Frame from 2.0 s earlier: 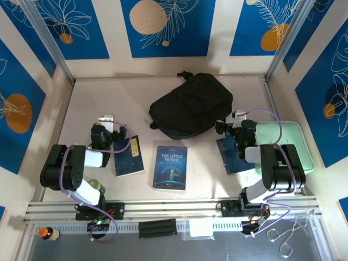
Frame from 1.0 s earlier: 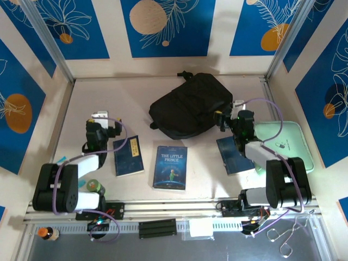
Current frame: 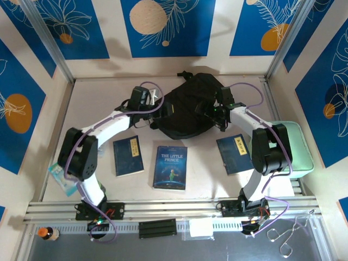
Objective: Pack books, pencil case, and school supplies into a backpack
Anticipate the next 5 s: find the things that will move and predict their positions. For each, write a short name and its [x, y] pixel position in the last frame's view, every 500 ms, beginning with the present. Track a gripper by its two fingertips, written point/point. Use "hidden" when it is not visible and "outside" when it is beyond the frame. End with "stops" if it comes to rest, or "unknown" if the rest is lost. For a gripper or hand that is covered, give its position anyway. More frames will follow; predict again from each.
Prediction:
black backpack: [191, 105] [183, 106] [173, 107] [173, 107] [173, 107] [173, 107] [173, 107] [173, 107] [173, 107] [172, 107] [170, 105]
left gripper: [173, 109]/[165, 117] [171, 123]/[163, 129] [168, 126]/[162, 132] [178, 120]/[173, 127] [187, 121]/[182, 126] [187, 122]/[184, 127] [188, 123]/[186, 127] [187, 124]/[185, 126] [186, 124]/[184, 126] [184, 123]/[183, 126] [182, 123]/[181, 126]
right gripper: [196, 109]/[207, 117] [192, 109]/[203, 118] [187, 109]/[195, 118] [190, 115]/[196, 123] [190, 121]/[195, 127] [191, 123]/[194, 128] [191, 124]/[193, 128] [191, 125]/[193, 128] [190, 124]/[193, 128] stops

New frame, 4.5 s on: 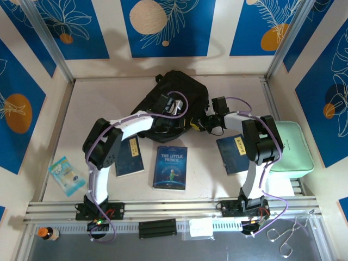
black backpack: [172, 107] [170, 105] [170, 104] [172, 103] [177, 103] [182, 104] [182, 104] [183, 104] [175, 104] [169, 104] [172, 105]
left gripper: [184, 123]/[183, 126] [182, 123]/[181, 126] [175, 128]/[174, 130] [165, 132]/[164, 133] [172, 133]/[170, 134] [188, 132]/[187, 133] [186, 133]/[185, 135] [171, 136]/[170, 137] [171, 136]/[170, 137] [175, 135]/[174, 137] [180, 135]/[179, 136]
right gripper: [190, 123]/[192, 127] [190, 122]/[192, 126] [190, 121]/[192, 125] [193, 116]/[195, 120] [196, 114]/[201, 121] [199, 119]/[205, 130] [196, 126]/[200, 134] [197, 127]/[200, 131] [196, 120]/[199, 123] [197, 113]/[200, 117] [194, 121]/[202, 132]

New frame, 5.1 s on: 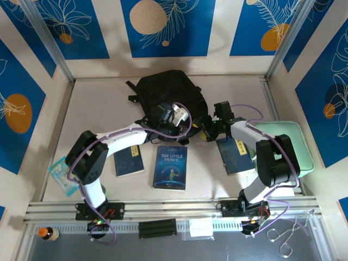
black backpack: [172, 105] [172, 105] [172, 105] [171, 105] [171, 105] [171, 104] [171, 104] [170, 106] [170, 107] [167, 105] [162, 103]
left gripper: [180, 135]/[179, 136] [177, 136]/[176, 138] [168, 140]/[167, 142] [165, 141]/[163, 142] [160, 133]/[158, 134] [154, 124]/[152, 127] [149, 118]/[148, 121] [149, 122]/[147, 124] [148, 123]/[146, 125] [144, 117]/[143, 118] [137, 106]/[136, 110]
right gripper: [192, 123]/[201, 136] [191, 126]/[195, 133] [190, 126]/[194, 131] [189, 127]/[192, 132] [189, 125]/[193, 130] [190, 123]/[193, 129] [189, 122]/[193, 129] [185, 125]/[191, 136] [184, 129]/[189, 138] [182, 129]/[186, 135] [181, 127]/[184, 133]

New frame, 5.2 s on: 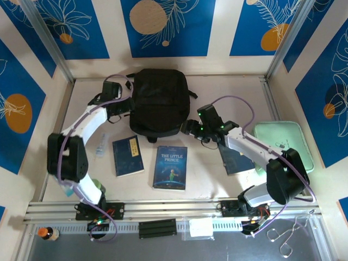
The Little Prince book: [171, 168] [171, 168] [175, 163] [180, 159] [182, 157] [182, 157] [182, 157] [186, 158] [192, 158] [194, 154] [191, 141]
left gripper: [134, 102]/[133, 108] [135, 105]/[133, 111] [152, 120]/[149, 125] [168, 134]/[164, 140] [175, 144]/[169, 150] [175, 149]/[167, 156] [175, 151]/[168, 158] [178, 151]/[173, 157] [182, 152]/[179, 156] [186, 150]/[184, 153] [185, 136]/[183, 139]
right gripper: [181, 127]/[184, 132] [177, 152]/[180, 156] [182, 148]/[185, 152] [188, 144]/[191, 148] [190, 144]/[194, 149] [191, 147]/[195, 154] [191, 148]/[195, 155] [197, 148]/[200, 154] [203, 150]/[205, 156] [204, 151]/[207, 157] [201, 139]/[208, 148]

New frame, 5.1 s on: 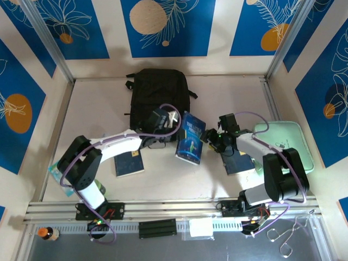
black backpack: [160, 103] [160, 103] [160, 103] [160, 103] [160, 103] [160, 103] [167, 107] [171, 108] stops
The Little Prince book: [191, 138] [172, 97] [170, 92] [171, 89] [181, 92] [193, 97] [209, 100] [219, 104] [222, 107] [221, 108] [220, 109]
left gripper: [185, 134]/[183, 136] [166, 97]/[165, 100] [163, 93]/[163, 97] [164, 92]/[162, 103] [170, 103]/[167, 113] [177, 118]/[175, 124] [190, 128]/[188, 131] [186, 137]/[182, 136] [175, 143]/[171, 139] stops
right gripper: [200, 136]/[209, 146] [195, 107]/[200, 122] [182, 98]/[185, 113] [177, 98]/[179, 108] [186, 101]/[187, 108] [197, 104]/[198, 108] [210, 108]/[212, 110] [219, 111]/[221, 114] [222, 114]/[224, 117] [221, 115]/[223, 117] [220, 115]/[221, 118]

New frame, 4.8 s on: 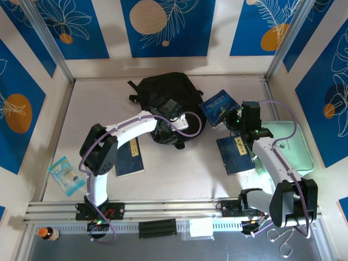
The Little Prince book: [220, 109] [220, 109] [224, 108] [231, 109] [219, 115] [197, 119] [188, 111] [179, 107] hidden hidden hidden
left gripper: [173, 142]/[171, 138] [174, 145]/[173, 140] [174, 138]/[173, 135] [170, 124]/[169, 123] [167, 110]/[166, 109] [171, 110]/[170, 109] [171, 114]/[170, 112] [171, 116]/[170, 115] [171, 117]/[170, 116] [171, 119]/[171, 110] [173, 120]/[164, 112]
right gripper: [220, 115]/[221, 118] [220, 116]/[221, 118] [224, 115]/[225, 118] [230, 115]/[232, 118] [222, 121]/[223, 124] [202, 122]/[204, 125] [192, 115]/[194, 119] [184, 112]/[186, 116] [179, 109]/[181, 115] [182, 113]/[187, 123] [190, 114]/[195, 121]

